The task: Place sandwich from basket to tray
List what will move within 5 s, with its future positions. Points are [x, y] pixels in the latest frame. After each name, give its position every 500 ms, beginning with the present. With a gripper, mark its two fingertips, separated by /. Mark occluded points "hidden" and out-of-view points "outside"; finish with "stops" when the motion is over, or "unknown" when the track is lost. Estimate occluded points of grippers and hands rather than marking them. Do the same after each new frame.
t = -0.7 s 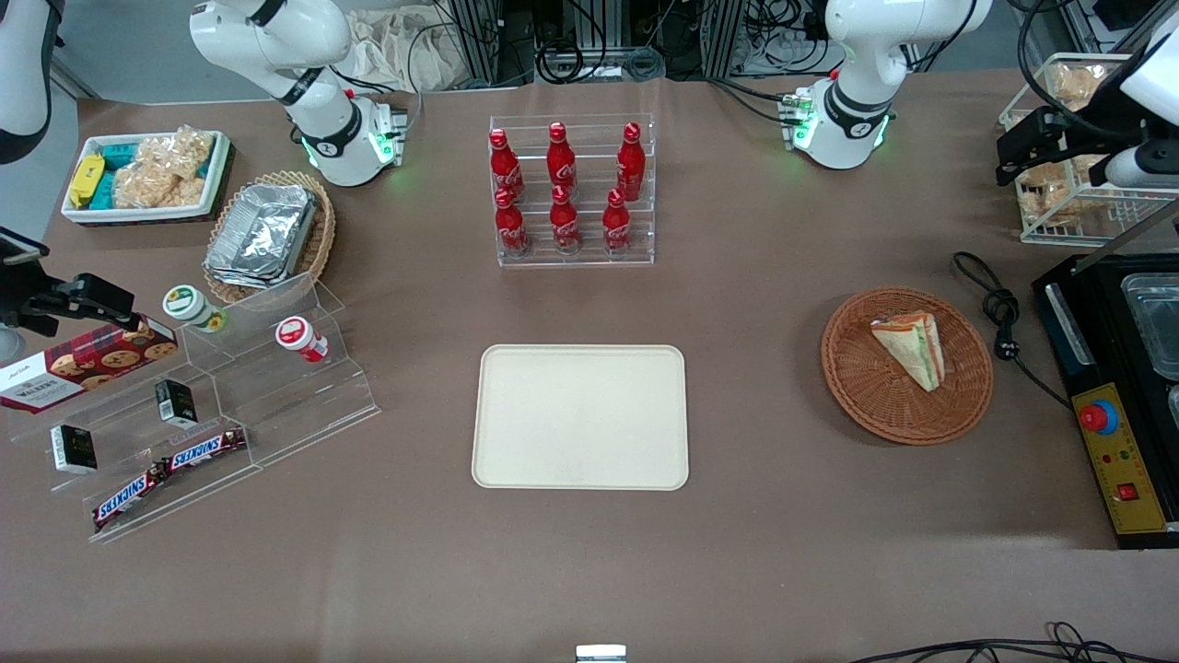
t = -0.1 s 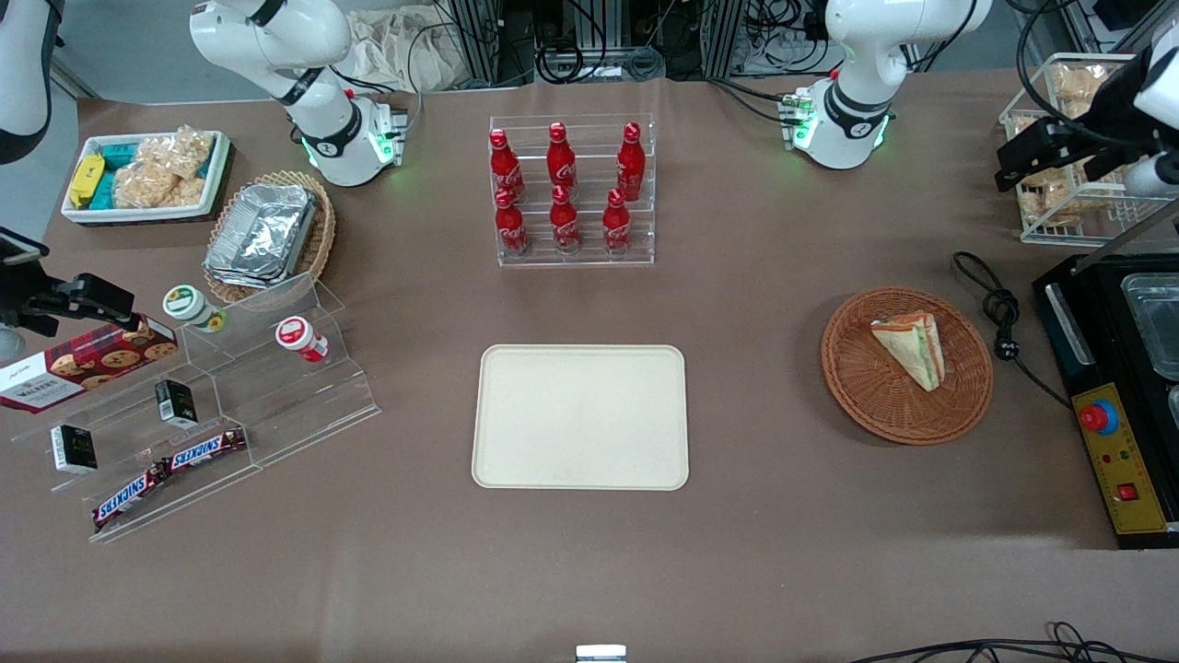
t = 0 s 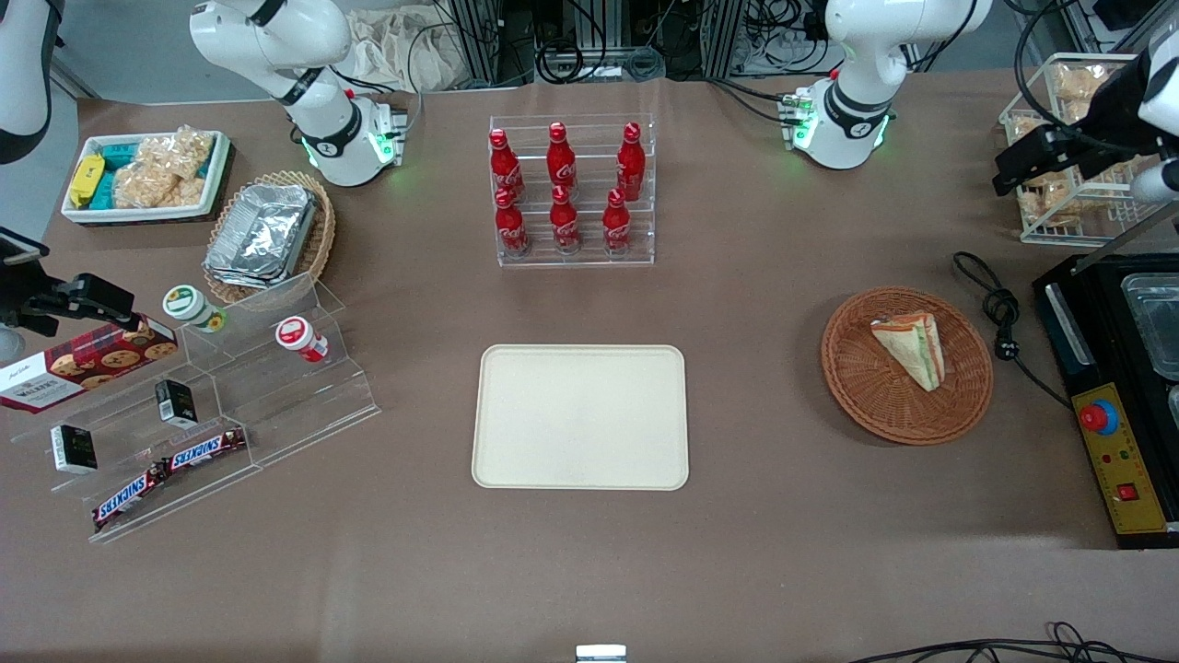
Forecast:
wrapped triangular sandwich: [914, 346] [914, 346] [914, 346] [914, 346] [914, 346] [907, 336] [892, 321] [730, 331] [688, 379] [664, 407] [665, 408]
gripper: [1001, 200]/[1076, 184] [960, 258]/[1018, 230] [948, 326]/[990, 296] [921, 349]/[957, 320] [902, 350]/[932, 324] [911, 349]/[924, 339] [881, 311]/[892, 307] [722, 308]/[734, 309] [661, 358]/[671, 360] [650, 395]/[677, 397] [654, 408]/[707, 404]

